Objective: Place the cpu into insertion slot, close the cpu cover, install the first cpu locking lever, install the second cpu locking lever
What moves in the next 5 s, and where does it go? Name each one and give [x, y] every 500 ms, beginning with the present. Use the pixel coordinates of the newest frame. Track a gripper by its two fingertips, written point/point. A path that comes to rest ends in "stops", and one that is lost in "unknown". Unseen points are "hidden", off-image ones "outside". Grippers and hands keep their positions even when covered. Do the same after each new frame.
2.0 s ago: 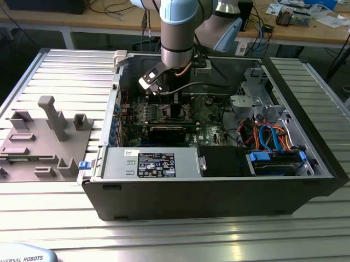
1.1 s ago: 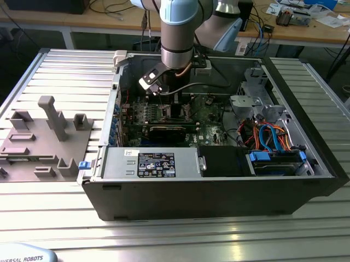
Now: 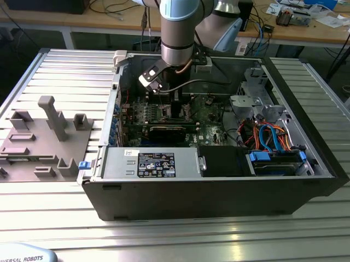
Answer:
gripper: [175, 118]/[175, 106] [175, 115]/[175, 107] [175, 113]/[175, 111] [175, 111]/[175, 111] [175, 110]/[175, 110] [175, 110]/[175, 110] [175, 110]/[175, 110] [175, 109]/[175, 109] [176, 107]/[176, 107] stops

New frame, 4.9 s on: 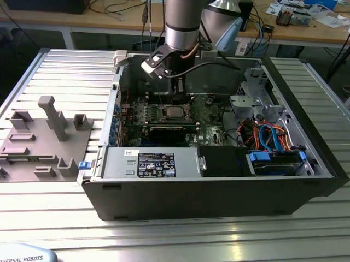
gripper: [176, 105]/[176, 104] [176, 104]/[176, 104] [176, 102]/[176, 102] [176, 100]/[176, 100] [177, 97]/[176, 97] [177, 96]/[177, 96] [177, 96]/[177, 96] [177, 96]/[177, 96] [179, 96]/[179, 96] [181, 96]/[181, 96] [187, 96]/[187, 96]

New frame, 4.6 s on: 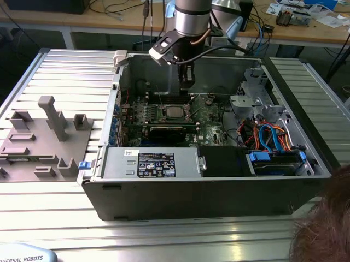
gripper: [182, 96]/[182, 96] [187, 96]/[187, 96] [188, 96]/[188, 96] [189, 96]/[189, 96] [190, 96]/[190, 96] [191, 96]/[191, 96] [192, 96]/[192, 96] [193, 96]/[193, 96] [194, 96]/[194, 96] stops

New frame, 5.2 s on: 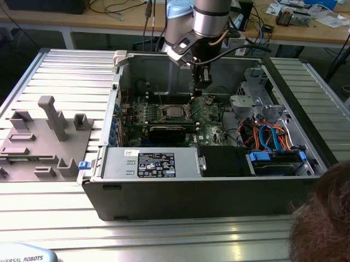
gripper: [197, 96]/[197, 96] [198, 96]/[198, 96] [199, 96]/[199, 96] [200, 96]/[200, 96] [201, 96]/[201, 96] [202, 96]/[202, 96] [203, 96]/[203, 96] [204, 96]/[204, 96] [206, 97]/[206, 97] [208, 98]/[208, 97] [208, 99]/[208, 99]

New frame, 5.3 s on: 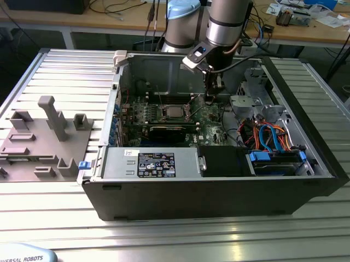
metal cpu cover: [194, 106] [194, 106] [193, 105] [193, 105] [192, 105] [192, 105] [191, 105] [190, 104] [189, 104] stops
gripper: [208, 101]/[208, 101] [208, 101]/[208, 101] [206, 101]/[206, 101] [205, 101]/[205, 101] [205, 101]/[205, 101] [204, 101]/[204, 101] [203, 101]/[203, 101] [202, 101]/[202, 101] [201, 101]/[200, 101] [199, 101]/[198, 101] [197, 101]/[197, 101]

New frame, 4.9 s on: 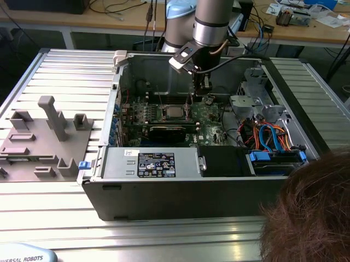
metal cpu cover: [188, 104] [183, 105] [174, 112] stops
gripper: [197, 101]/[197, 101] [195, 101]/[195, 101] [193, 101]/[193, 101] [191, 101]/[191, 101] [189, 101]/[189, 101] [188, 101]/[188, 101] [187, 102]/[187, 101] [186, 102]/[186, 102] [185, 102]/[185, 102] stops

